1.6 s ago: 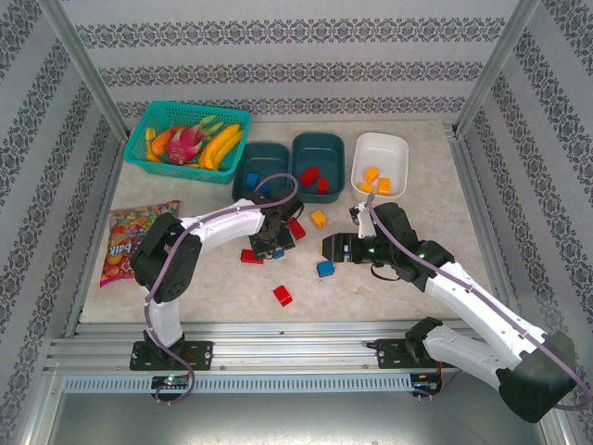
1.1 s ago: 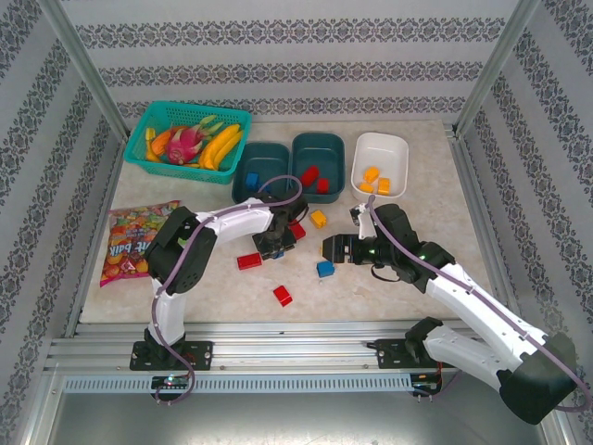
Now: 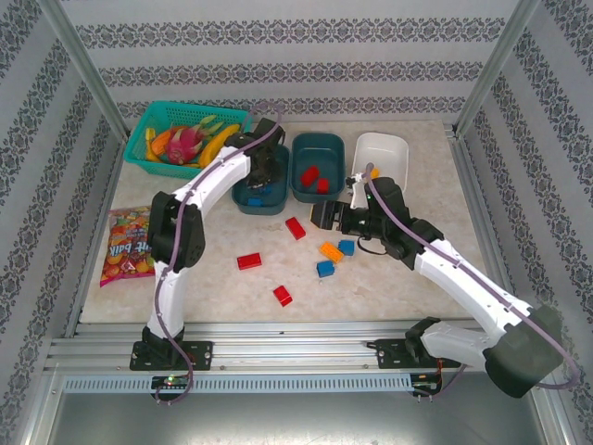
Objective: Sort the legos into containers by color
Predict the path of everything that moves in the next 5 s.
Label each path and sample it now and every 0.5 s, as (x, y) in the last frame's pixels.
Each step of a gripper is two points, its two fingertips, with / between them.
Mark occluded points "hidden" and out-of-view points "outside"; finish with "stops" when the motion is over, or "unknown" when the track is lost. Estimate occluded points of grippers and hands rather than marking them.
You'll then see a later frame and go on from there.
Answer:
small blue lego brick: (262, 187) (268, 193) (273, 199) (273, 199) (273, 199) (273, 199) hidden (273, 199) hidden hidden hidden
robot's left gripper: (263, 184)/(271, 182) (263, 196)/(279, 192) (243, 188)/(265, 180) (220, 234)/(250, 223) (219, 233)/(249, 222) (225, 234)/(255, 224) (270, 197)/(300, 189) (291, 182)/(321, 174) (282, 187)/(313, 179) (268, 214)/(298, 206) (301, 265)/(333, 268)
robot's right gripper: (311, 213)/(331, 216) (316, 209)/(336, 214) (314, 223)/(337, 222) (312, 231)/(331, 224) (313, 225)/(328, 218) (317, 222)/(325, 218) (372, 167)/(381, 168) (389, 158)/(397, 159) (378, 163)/(396, 166) (348, 158)/(368, 161) (359, 249)/(383, 252)

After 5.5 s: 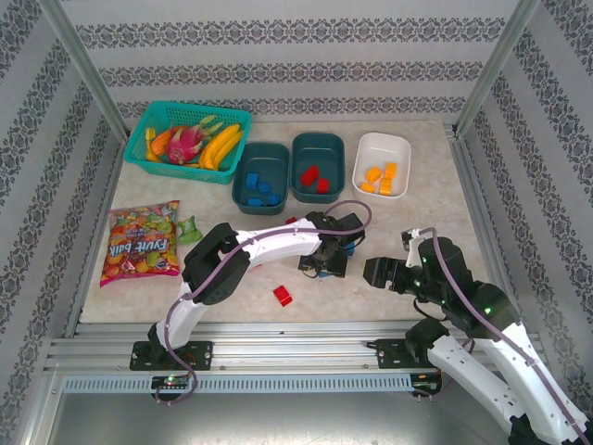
blue lego brick: (325, 269) (324, 268) hidden (271, 174) (277, 177) stops
long red lego brick: (249, 261) hidden (249, 261) (249, 261) (249, 261) (249, 261) (249, 261) (248, 259) (248, 246) hidden hidden
robot's left gripper: (311, 268)/(335, 273) (312, 262)/(326, 265) (273, 192)/(288, 190) (268, 172)/(280, 170) (263, 178)/(284, 172) (227, 177)/(252, 162) (182, 276)/(202, 255) (178, 285)/(197, 264) (182, 283)/(201, 263) (217, 226)/(240, 209) (260, 195)/(284, 180)
robot's right gripper: (365, 266)/(389, 269) (363, 266)/(387, 268) (334, 227)/(355, 229) (322, 184)/(343, 192) (317, 198)/(339, 202) (285, 246)/(300, 223) (256, 268)/(261, 242) (251, 267)/(256, 248) (251, 260)/(254, 251) (295, 180)/(302, 175) (324, 163)/(332, 162)

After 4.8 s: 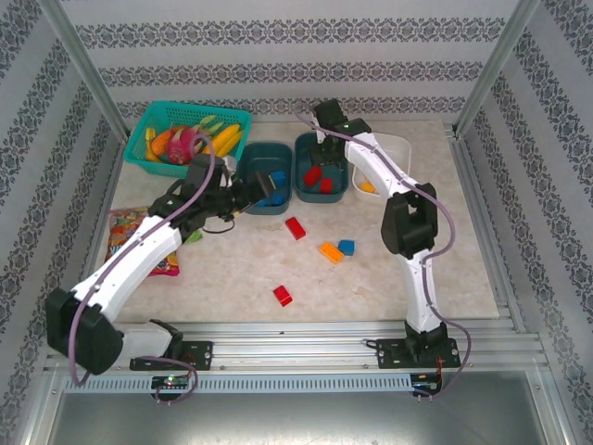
long yellow lego brick: (331, 251) (331, 251) (331, 251) (331, 251) (331, 251) (331, 251) hidden (379, 153) stops
robot's left gripper: (247, 203)/(271, 188) (264, 191)/(289, 178) (260, 193)/(284, 180) (237, 249)/(262, 240) (232, 261)/(256, 251) (230, 260)/(255, 250) (244, 240)/(269, 229) (288, 195)/(314, 184) (313, 175)/(338, 165) (315, 187)/(342, 179) (319, 236)/(348, 237)
robot's right gripper: (317, 160)/(326, 158) (327, 172)/(339, 171) (314, 149)/(333, 146) (311, 241)/(330, 224) (317, 258)/(331, 242) (322, 255)/(330, 247) (332, 198)/(341, 193) (378, 146)/(386, 150) (371, 143)/(382, 151) (372, 143)/(387, 153) (380, 202)/(401, 211)

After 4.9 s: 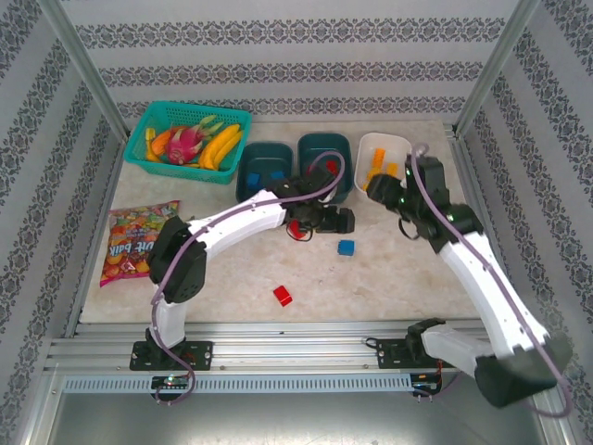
blue lego brick: (346, 248) (346, 248) hidden hidden hidden hidden hidden (280, 164) stops
robot's left gripper: (319, 228)/(348, 228) (330, 243)/(359, 247) (335, 247)/(351, 251) (328, 226)/(343, 228) (268, 175)/(282, 172) (265, 164)/(278, 160) (267, 168)/(285, 162) (243, 144)/(268, 132) (205, 244)/(233, 229) (196, 255)/(223, 239) (199, 255)/(226, 239)
robot's right gripper: (374, 184)/(395, 193) (383, 255)/(409, 267) (377, 269)/(403, 280) (366, 260)/(387, 268) (326, 224)/(347, 230) (310, 203)/(333, 210) (313, 205)/(336, 211) (305, 220)/(330, 214) (295, 233)/(314, 223) (291, 232)/(303, 226) (297, 232)/(305, 228)

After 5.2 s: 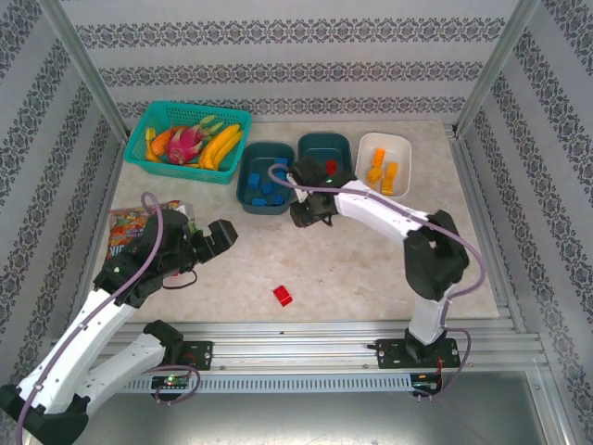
small red lego brick: (283, 296) (283, 296) (283, 296) (283, 296) (283, 296) hidden hidden hidden hidden hidden (327, 152)
robot's left gripper: (206, 248)/(234, 233) (238, 213)/(266, 198) (254, 194)/(282, 181) (251, 192)/(279, 179) (222, 234)/(251, 225) (209, 283)/(234, 277) (204, 290)/(229, 283) (206, 289)/(231, 280) (245, 235)/(270, 222) (281, 171)/(306, 156) (292, 150)/(317, 136)
robot's right gripper: (300, 219)/(309, 215) (313, 158)/(321, 159) (312, 149)/(321, 153) (309, 145)/(323, 152) (281, 228)/(301, 223) (275, 305)/(294, 288) (278, 305)/(292, 292) (283, 289)/(292, 283) (301, 183)/(310, 183) (315, 145)/(323, 148) (321, 147)/(334, 154)

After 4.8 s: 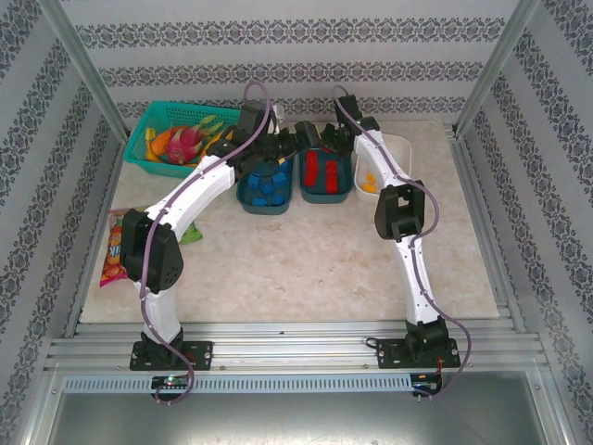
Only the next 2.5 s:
robot's left gripper: (291, 152)/(316, 137) (288, 154)/(313, 140) (238, 194)/(267, 181) (163, 233)/(201, 230) (164, 233)/(198, 232) (174, 211)/(205, 210)
robot's right gripper: (323, 144)/(331, 148) (319, 142)/(334, 150) (336, 151)/(368, 159) (393, 235)/(428, 239) (392, 218)/(424, 221) (388, 202)/(420, 205)

